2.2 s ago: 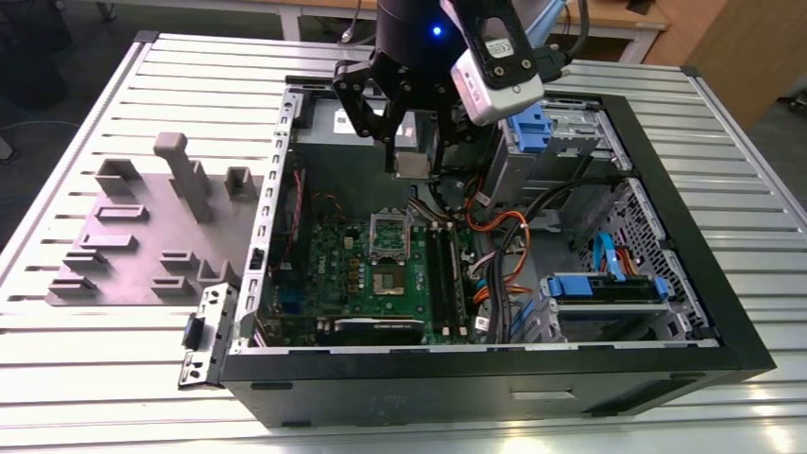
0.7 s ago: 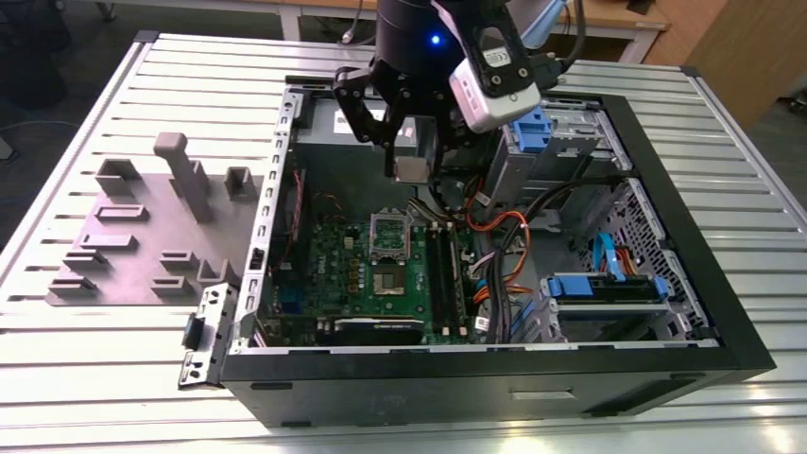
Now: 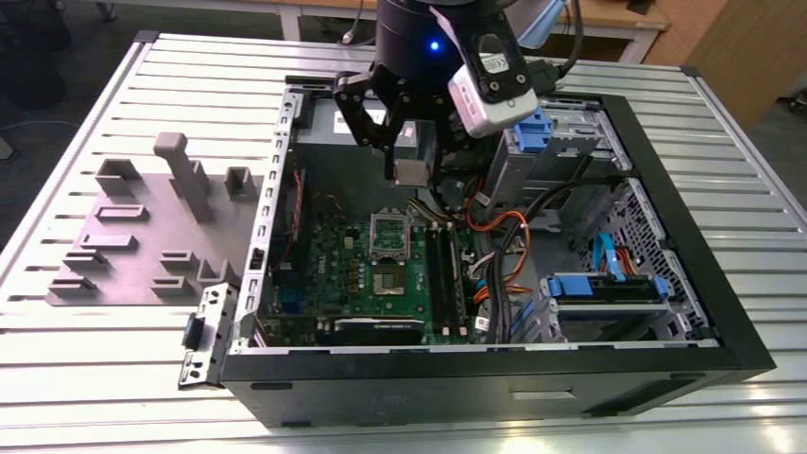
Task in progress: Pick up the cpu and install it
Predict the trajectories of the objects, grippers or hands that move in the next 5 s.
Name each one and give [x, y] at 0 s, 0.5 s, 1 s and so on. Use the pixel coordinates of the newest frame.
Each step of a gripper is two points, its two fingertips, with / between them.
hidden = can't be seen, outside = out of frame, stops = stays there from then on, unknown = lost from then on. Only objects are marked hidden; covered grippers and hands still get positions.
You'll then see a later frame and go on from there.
square silver CPU: [411, 173] [411, 174] [411, 174] [411, 175] [410, 177] [410, 179] [409, 182] [408, 185] [407, 191] [406, 197] [405, 203]
gripper: [433, 178]/[395, 177] [433, 180]/[395, 178] [433, 180]/[395, 179] [433, 180]/[395, 179] [433, 182]/[395, 180] [432, 184]/[394, 183] [431, 187]/[394, 185] [431, 190]/[394, 189] [429, 196]/[392, 195] [428, 202]/[392, 201] [427, 209]/[391, 208]

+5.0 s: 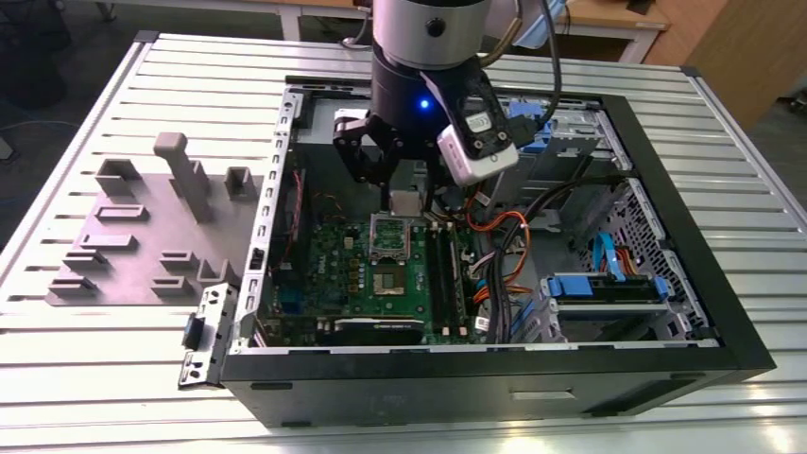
square silver CPU: [405, 203] [405, 205] [405, 206] [405, 208] [405, 211] [404, 213] [404, 215] stops

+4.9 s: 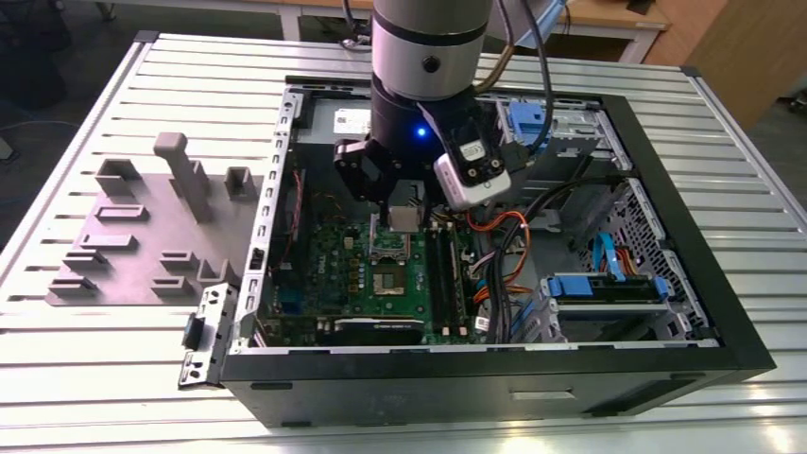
square silver CPU: [403, 219] [403, 221] [403, 222] [403, 223] [403, 224] [402, 225] [402, 229] [401, 235] [400, 241] stops
gripper: [426, 224]/[391, 223] [425, 227]/[391, 226] [425, 227]/[391, 226] [425, 226]/[391, 226] [425, 226]/[391, 226] [425, 228]/[390, 228] [424, 233]/[390, 233] [422, 240]/[389, 240] [422, 245]/[389, 245] stops

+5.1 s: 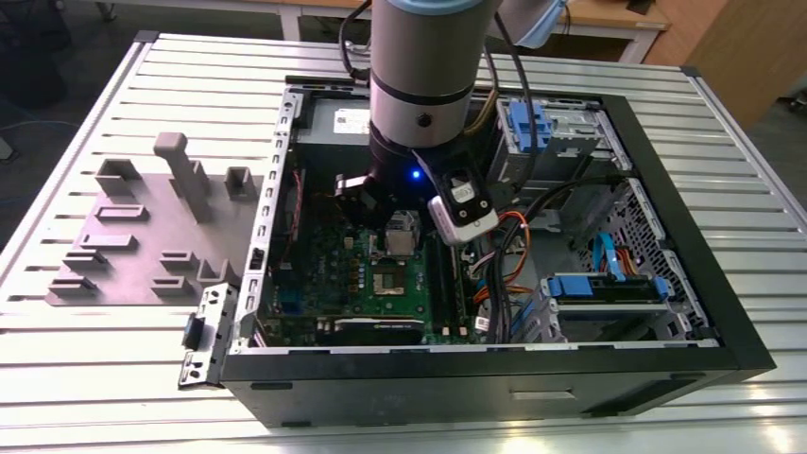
square silver CPU: [400, 242] [400, 242] [399, 245] [398, 248] [396, 252] [396, 258] [395, 259] [395, 261] stops
gripper: [421, 247]/[389, 247] [421, 247]/[388, 247] [420, 249]/[388, 249] [419, 252]/[387, 252] [418, 256]/[386, 256] [417, 263]/[385, 263] [417, 264]/[385, 264] stops

